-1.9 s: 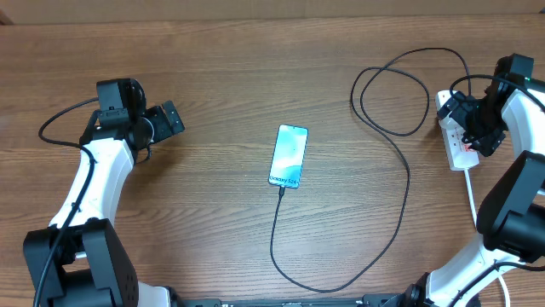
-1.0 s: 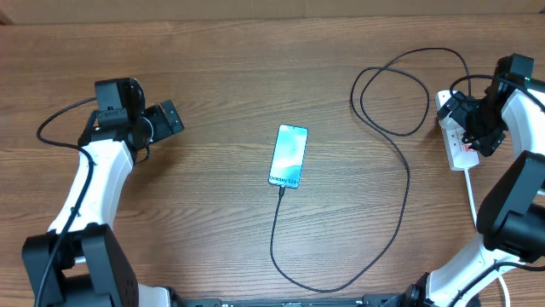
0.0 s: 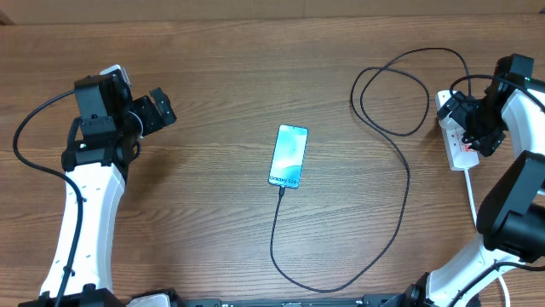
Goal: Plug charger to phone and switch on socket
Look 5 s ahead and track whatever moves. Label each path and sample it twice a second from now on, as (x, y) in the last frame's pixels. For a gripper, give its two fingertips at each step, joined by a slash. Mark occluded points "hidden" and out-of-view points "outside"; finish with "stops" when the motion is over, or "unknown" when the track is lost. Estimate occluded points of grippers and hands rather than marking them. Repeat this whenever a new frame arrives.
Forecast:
robot's left gripper: (128, 116)/(166, 99) (123, 113)/(163, 96) (158, 109)/(199, 99) (168, 106)/(211, 99) (168, 135)/(210, 127) (176, 166)/(214, 159) (180, 174)/(217, 167) (177, 174)/(215, 173) (169, 177)/(206, 173) (165, 187)/(202, 183) (163, 204)/(200, 197)

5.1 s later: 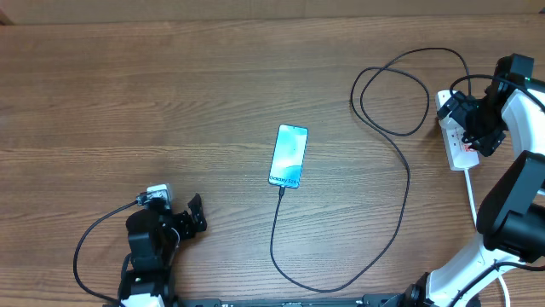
robot's left gripper: (161, 205)/(198, 198) (151, 196)/(190, 189) (142, 183)/(185, 179) (137, 180)/(183, 179) stops
robot's right gripper: (440, 119)/(471, 145) (440, 119)/(471, 145) (441, 119)/(471, 145) (440, 119)/(471, 145) (441, 119)/(471, 145) (441, 119)/(471, 145) (441, 119)/(471, 145) (440, 119)/(471, 145) (434, 101)/(468, 126) (390, 85)/(430, 103) (389, 77)/(433, 92)

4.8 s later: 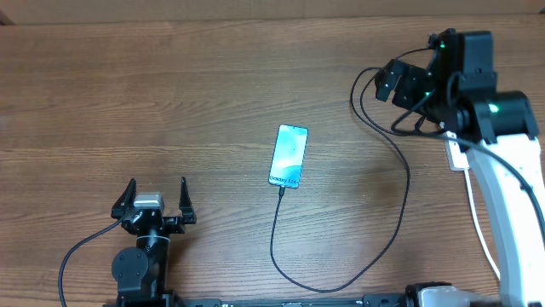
robot's right gripper: (381, 79)/(424, 94) (391, 77)/(436, 92) (378, 118)/(420, 132) (379, 122)/(421, 135) (383, 119)/(426, 128) (372, 137)/(411, 140) (373, 150)/(411, 151) (370, 171)/(407, 172) (373, 178)/(410, 178) (380, 175)/(421, 171) (380, 175)/(421, 170)

